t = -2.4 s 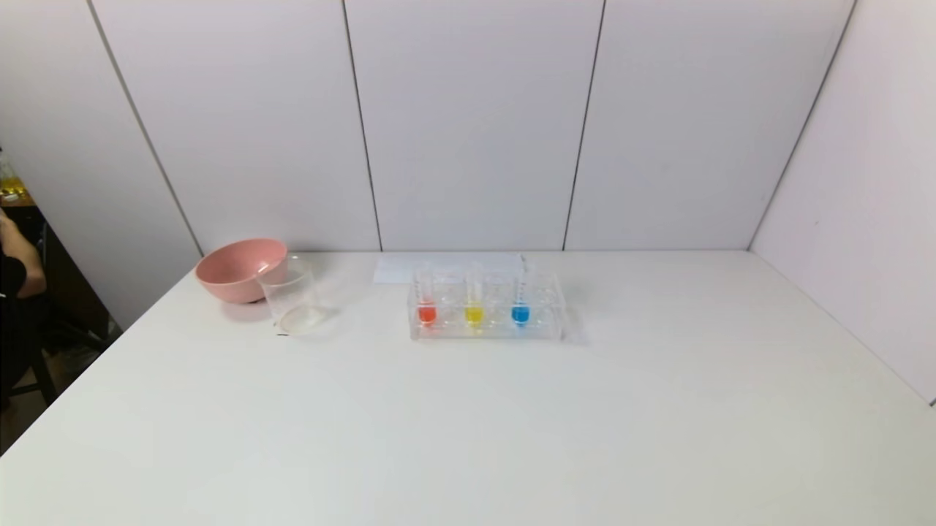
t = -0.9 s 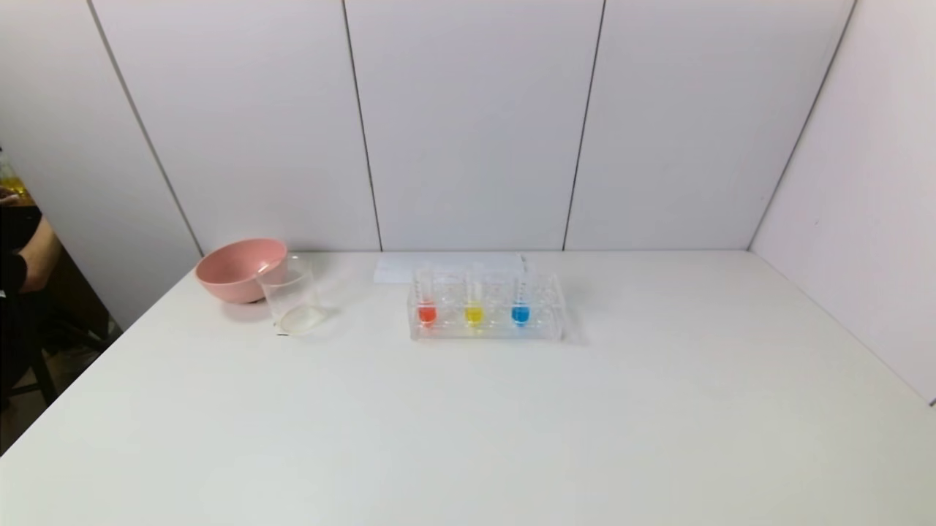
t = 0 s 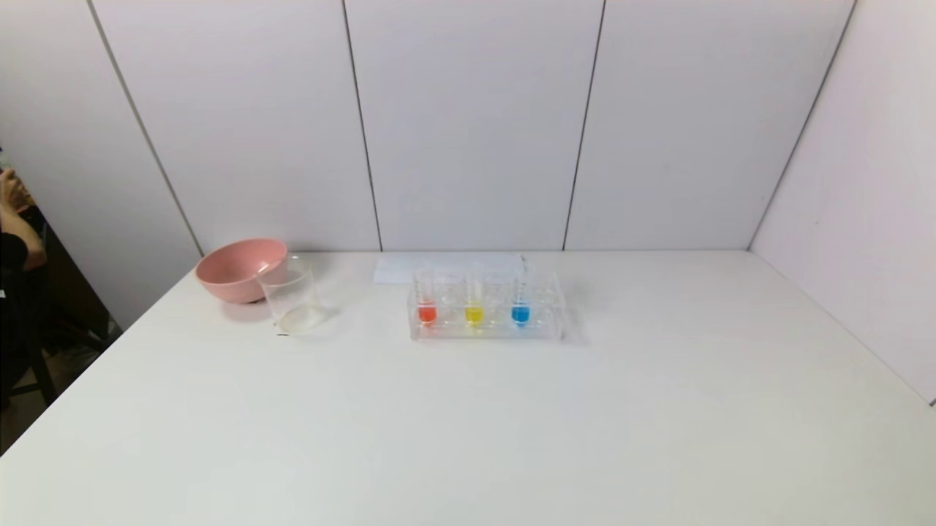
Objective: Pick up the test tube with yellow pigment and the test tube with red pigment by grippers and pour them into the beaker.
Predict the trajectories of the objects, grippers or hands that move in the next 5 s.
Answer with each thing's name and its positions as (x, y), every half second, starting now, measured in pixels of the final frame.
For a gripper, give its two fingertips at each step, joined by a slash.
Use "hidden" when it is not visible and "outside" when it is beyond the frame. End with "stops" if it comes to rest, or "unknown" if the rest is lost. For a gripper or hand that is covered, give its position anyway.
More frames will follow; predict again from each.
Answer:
robot's left gripper: outside outside/(53, 505) (11, 357)/(108, 379) (107, 284)/(191, 295) (189, 245)/(261, 255) (265, 249)/(326, 261) (325, 260)/(382, 273) (358, 266)/(414, 277) (381, 273)/(435, 284) (390, 276)/(444, 286) (395, 277)/(448, 286)

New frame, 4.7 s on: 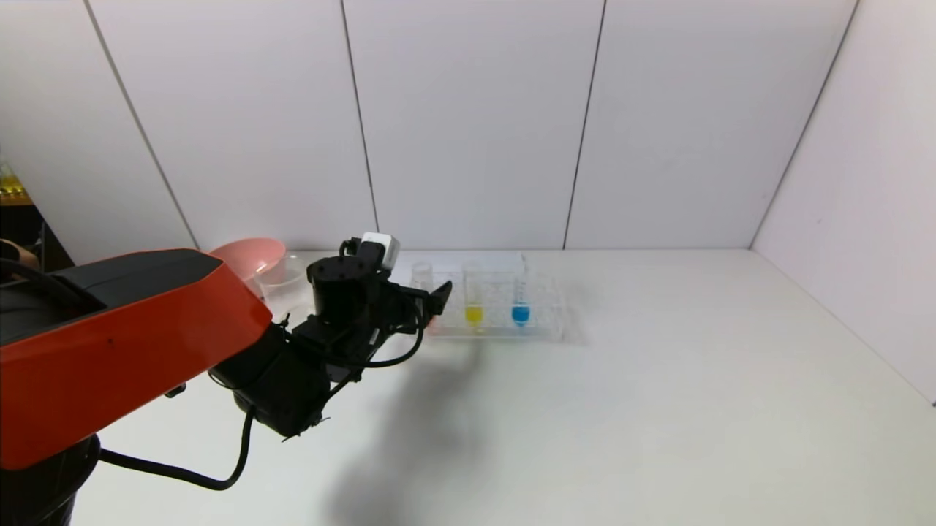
test tube with red pigment: (426, 297) (426, 297) (426, 297) (426, 297) (424, 294) (422, 290) (419, 285) (418, 279) (415, 272) (409, 261) (401, 248)
robot's left gripper: (392, 276)/(446, 285) (394, 277)/(448, 286) (398, 277)/(451, 286) (398, 278)/(451, 287) (408, 281)/(437, 286) (411, 281)/(433, 285) (409, 278)/(431, 282) (410, 266)/(424, 269) (408, 260)/(422, 262) (407, 252)/(421, 255) (402, 236)/(417, 239)

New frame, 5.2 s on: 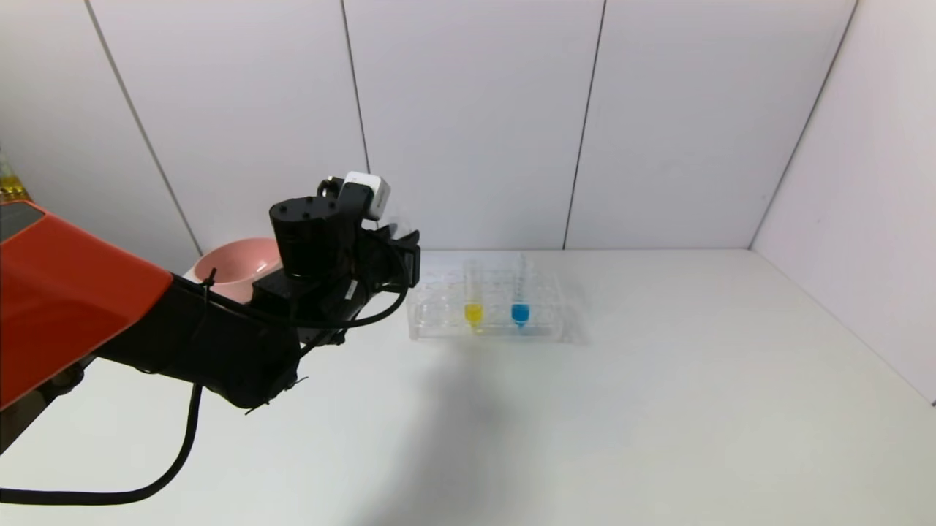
test tube with red pigment: (398, 243) (369, 224) (335, 210) (298, 207) (261, 209) (221, 214) (184, 220) (189, 228) (197, 234) (206, 242) (211, 250)
robot's left gripper: (399, 232)/(414, 236) (375, 213)/(391, 216) (330, 196)/(347, 198) (299, 195)/(316, 196) (257, 198)/(274, 199) (209, 203)/(227, 203) (175, 212)/(193, 212) (178, 220)/(195, 220) (188, 227)/(205, 227) (196, 236)/(213, 236) (201, 243)/(218, 243)

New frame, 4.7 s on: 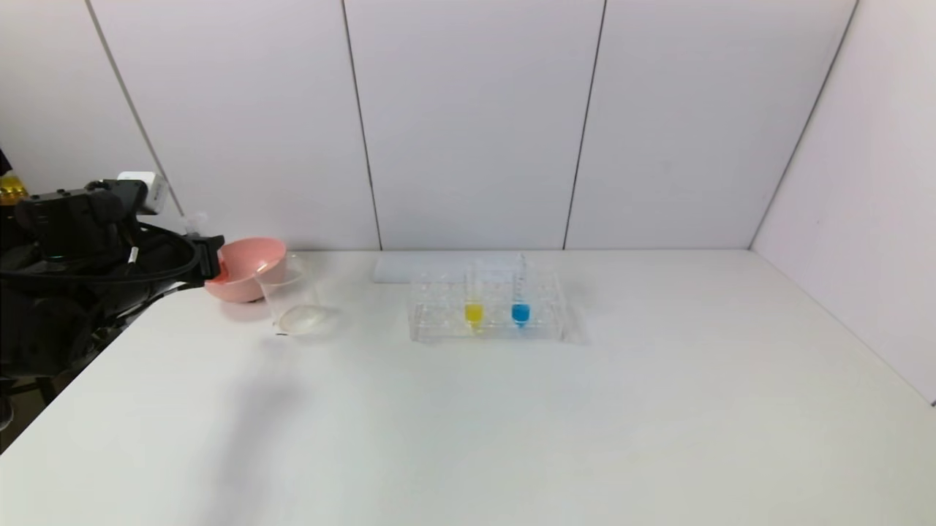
test tube with red pigment: (209, 247) (213, 252) (216, 257) (220, 262) (207, 266) (194, 269) (197, 270) (204, 265) (211, 259) stops
robot's left gripper: (199, 240)/(216, 240) (204, 245)/(220, 245) (212, 251)/(228, 252) (214, 251)/(229, 254) (209, 254)/(223, 259) (197, 256)/(210, 264) (197, 255)/(209, 263) (206, 252)/(218, 261) (212, 249)/(222, 259) stops

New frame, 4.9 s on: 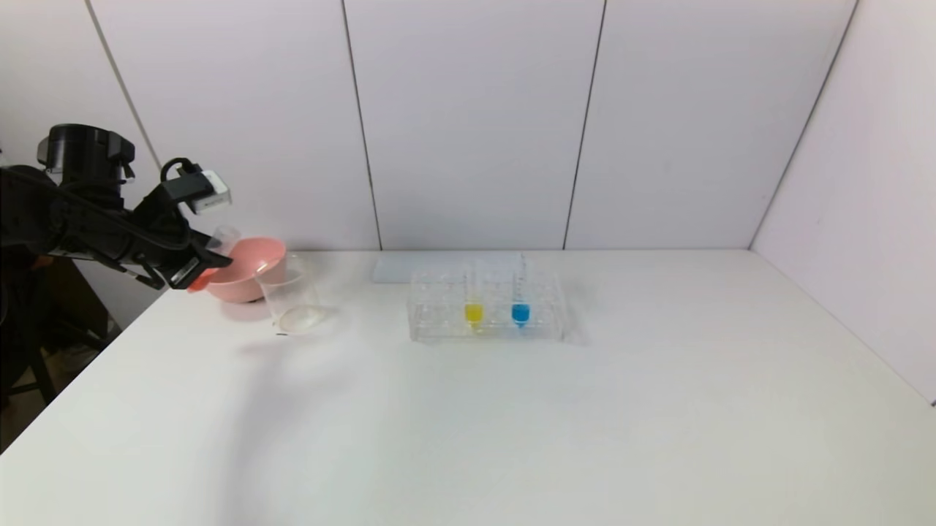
test tube with red pigment: (214, 259) (214, 259) (219, 259) (217, 259) (211, 259) (211, 258) (212, 257) (218, 256) (225, 256) (227, 254) (233, 254)

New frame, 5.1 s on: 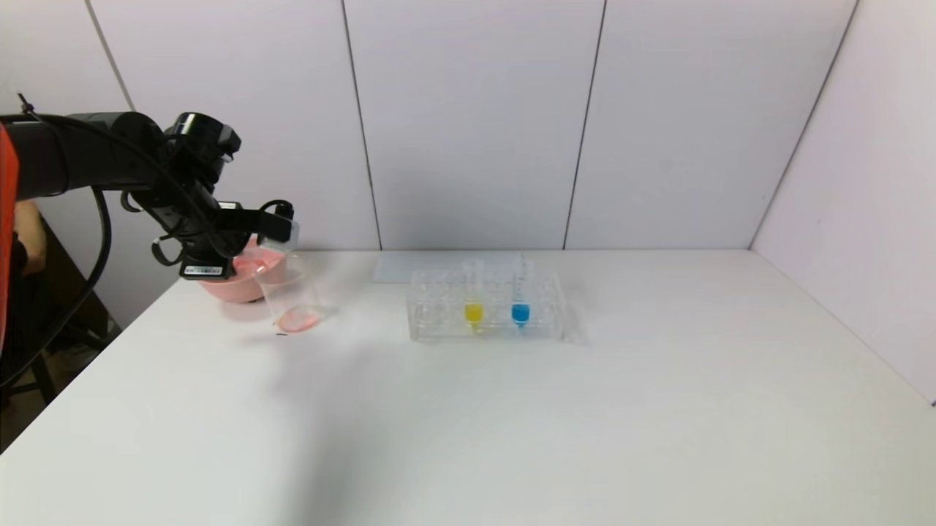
test tube with red pigment: (235, 254) (238, 253) (239, 251) (241, 248) (243, 248) (241, 248) (240, 250) (240, 242) (233, 224) (221, 205) (214, 190)
robot's left gripper: (234, 255)/(232, 269) (236, 254)/(233, 268) (234, 249)/(231, 263) (233, 243)/(229, 257) (234, 243)/(230, 257) (234, 242)/(230, 256) (232, 244)/(227, 258) (227, 239)/(224, 254) (229, 219)/(233, 233) (222, 193)/(233, 205) (209, 175)/(225, 182)

